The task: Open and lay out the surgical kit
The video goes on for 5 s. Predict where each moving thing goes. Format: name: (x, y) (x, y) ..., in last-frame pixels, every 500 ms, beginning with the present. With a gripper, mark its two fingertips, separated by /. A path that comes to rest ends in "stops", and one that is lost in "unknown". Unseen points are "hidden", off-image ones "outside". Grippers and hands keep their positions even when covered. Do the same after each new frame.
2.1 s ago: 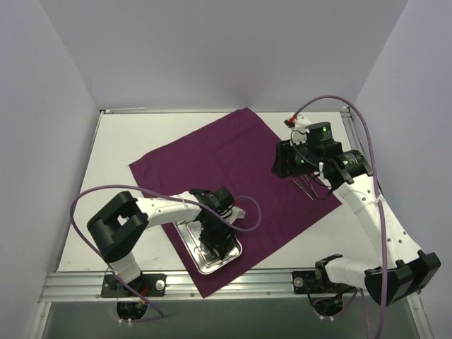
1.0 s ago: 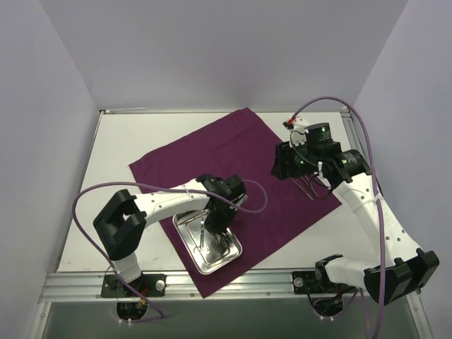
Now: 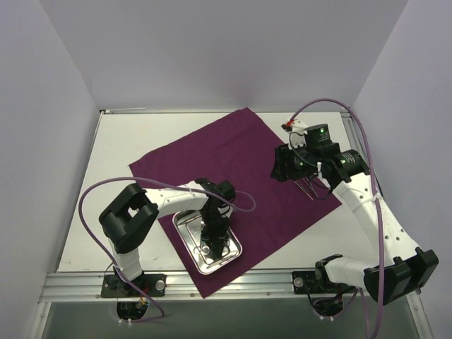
steel tweezers: (216, 257) (216, 257) (216, 258) (216, 258) (216, 256) (215, 253) (213, 245) (213, 245) (213, 245) (212, 246) (225, 205)
left gripper: (213, 257)/(220, 258) (213, 257)/(220, 258) (214, 258)/(220, 259) (216, 259)/(222, 260) (216, 260)/(222, 261) (215, 255)/(221, 258) (210, 235)/(218, 238) (217, 242)/(224, 246) (219, 240)/(225, 244) (216, 236)/(220, 238) (229, 193)/(230, 195)
right gripper: (270, 175)/(279, 182) (271, 177)/(280, 184) (271, 180)/(281, 186) (273, 181)/(282, 187) (274, 181)/(284, 188) (276, 181)/(286, 189) (277, 181)/(287, 189) (277, 181)/(287, 189) (277, 182)/(287, 190) (276, 182)/(285, 189) (258, 170)/(263, 176)

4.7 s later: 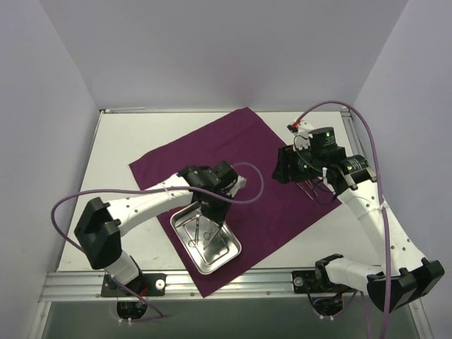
steel tweezers: (213, 235) (236, 180) (242, 147) (239, 150) (243, 156) (242, 157) (246, 167) (261, 174) (282, 180) (295, 191) (295, 192)
left gripper: (219, 224)/(222, 225) (237, 167)/(237, 170) (244, 132)/(244, 135) (241, 135)/(240, 138) (245, 141)/(244, 144) (244, 141)/(244, 144) (228, 136)/(229, 140) (216, 135)/(217, 139) (211, 142)/(212, 147) (207, 155)/(208, 159) (206, 158)/(207, 161)
right gripper: (272, 177)/(281, 184) (246, 165)/(248, 170) (236, 160)/(237, 164) (240, 158)/(241, 161) (241, 151)/(241, 154) (240, 152)/(240, 155) (242, 162)/(243, 165) (256, 170)/(258, 172) (278, 178)/(281, 179) (291, 190)/(294, 189) (290, 192)/(293, 191)

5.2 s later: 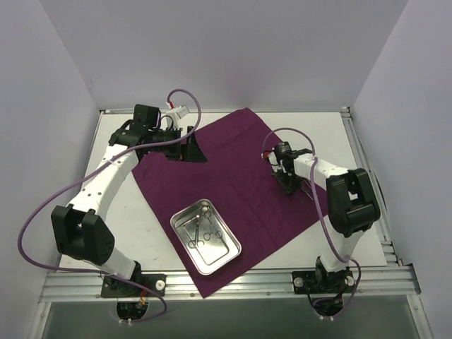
left gripper: (206, 158)/(206, 162) (207, 158)/(208, 162) (207, 158)/(208, 161) (207, 158)/(208, 161) (208, 158)/(208, 162) (207, 158)/(208, 162) (207, 159)/(208, 162) (207, 159)/(208, 162) (194, 182)/(202, 184) (181, 206)/(195, 206) (188, 217)/(202, 216)
right gripper: (290, 192)/(292, 191) (290, 192)/(293, 191) (290, 192)/(293, 190) (291, 192)/(294, 191) (291, 193)/(295, 191) (291, 193)/(296, 192) (291, 194)/(296, 192) (291, 195)/(297, 193) (286, 182)/(292, 182) (281, 169)/(288, 172) (284, 170)/(291, 175)

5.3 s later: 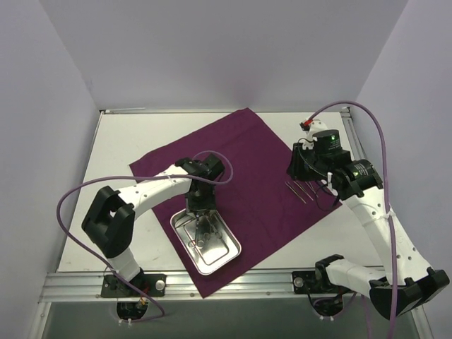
steel scissors: (196, 234) (197, 234) (198, 235) (200, 237) (202, 234) (207, 223) (215, 205) (222, 192) (224, 186) (226, 183) (231, 173)
left gripper: (196, 220)/(209, 220) (198, 228)/(207, 226) (197, 225)/(204, 224) (196, 223)/(201, 222) (197, 217)/(201, 217) (202, 206)/(205, 205) (213, 185)/(214, 187) (221, 172)/(221, 174) (224, 166)/(223, 169) (225, 161)/(225, 166) (222, 172)/(222, 178)
right gripper: (287, 172)/(294, 179) (290, 180)/(298, 187) (288, 181)/(296, 189) (287, 183)/(295, 191) (279, 185)/(286, 192) (257, 187)/(262, 191) (240, 185)/(242, 189) (228, 182)/(230, 187) (224, 182)/(225, 186) (219, 183)/(220, 186) (221, 172)/(222, 175)

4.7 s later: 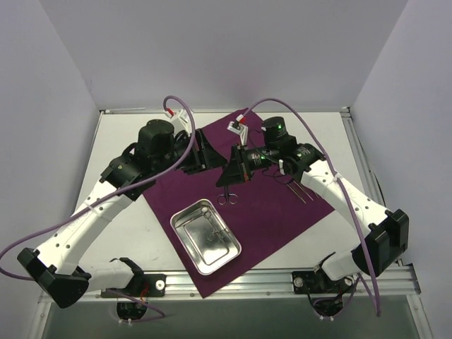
steel scissors: (227, 183) (233, 166) (231, 158) (224, 148) (216, 145) (212, 147) (227, 156) (255, 171) (280, 186) (285, 198) (286, 199)
left gripper: (227, 159)/(226, 165) (219, 181)/(219, 186) (226, 177)/(225, 182) (224, 169)/(223, 173) (218, 166)/(216, 170) (214, 168)/(213, 171) (207, 168)/(206, 172) (195, 167)/(194, 172) (185, 167)/(185, 172) stops
right gripper: (216, 184)/(218, 186) (224, 164)/(225, 168) (220, 156)/(221, 160) (213, 149)/(214, 152) (209, 148)/(210, 151) (207, 150)/(209, 153) (224, 159)/(225, 161) (254, 174)/(256, 175) (280, 188)/(283, 187) (285, 199)/(288, 198) (286, 201)/(289, 199)

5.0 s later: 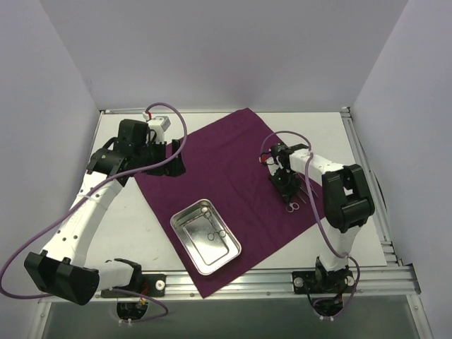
left gripper: (185, 167)/(184, 173) (185, 167)/(184, 173) (188, 181)/(188, 185) (189, 222)/(207, 220) (206, 235)/(220, 233) (212, 239)/(222, 237) (210, 240)/(218, 237) (208, 240)/(215, 238) (204, 235)/(211, 233) (211, 232)/(217, 230) (211, 232)/(217, 231)
right gripper: (286, 201)/(289, 199) (285, 203)/(290, 201) (272, 184)/(280, 182) (265, 165)/(275, 164) (272, 178)/(281, 180) (274, 185)/(283, 187) (274, 187)/(283, 189) (273, 189)/(282, 191) stops

